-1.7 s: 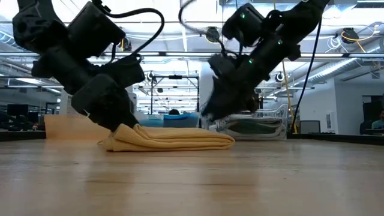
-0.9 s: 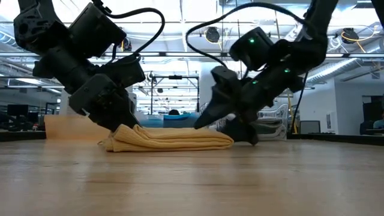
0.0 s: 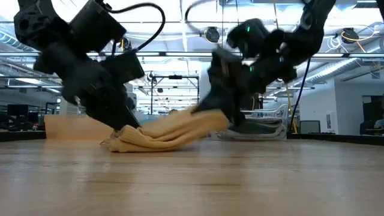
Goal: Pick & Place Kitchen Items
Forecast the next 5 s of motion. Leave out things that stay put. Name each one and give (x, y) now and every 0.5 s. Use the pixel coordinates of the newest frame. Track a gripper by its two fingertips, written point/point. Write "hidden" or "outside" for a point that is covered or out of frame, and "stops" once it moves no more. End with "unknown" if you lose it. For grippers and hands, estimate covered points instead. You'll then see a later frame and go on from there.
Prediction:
folded yellow towel: (166, 133) (184, 94) (199, 64) (203, 69) (206, 75) (213, 95) (225, 108) (244, 111) (245, 112) (242, 114) (245, 118)
robot's left gripper: (142, 142)/(142, 142) (153, 71)/(153, 71) (149, 82)/(148, 81) stops
robot's right gripper: (199, 117)/(199, 118) (201, 52)/(201, 52) (218, 35)/(218, 35) (230, 49)/(230, 50) (223, 62)/(224, 62) (222, 71)/(222, 71) (237, 83)/(237, 83) (266, 99)/(266, 99) (265, 101)/(267, 101) (248, 80)/(257, 84) (239, 61)/(246, 64)

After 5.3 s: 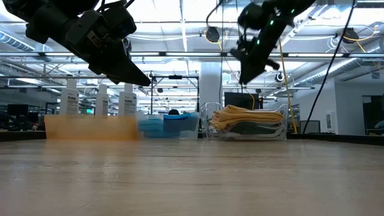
robot's left gripper: (150, 83)/(149, 82) (150, 83)/(149, 82) (150, 83)/(149, 82) (135, 41)/(134, 39) outside (83, 52)/(83, 51) (92, 68)/(91, 68) (91, 49)/(90, 48) stops
robot's right gripper: (244, 79)/(247, 79) (248, 125)/(248, 125) (241, 91)/(241, 91) (257, 22)/(257, 23) (278, 23)/(278, 23) (277, 59)/(277, 59) (283, 71)/(283, 71) (284, 75)/(284, 75) stops

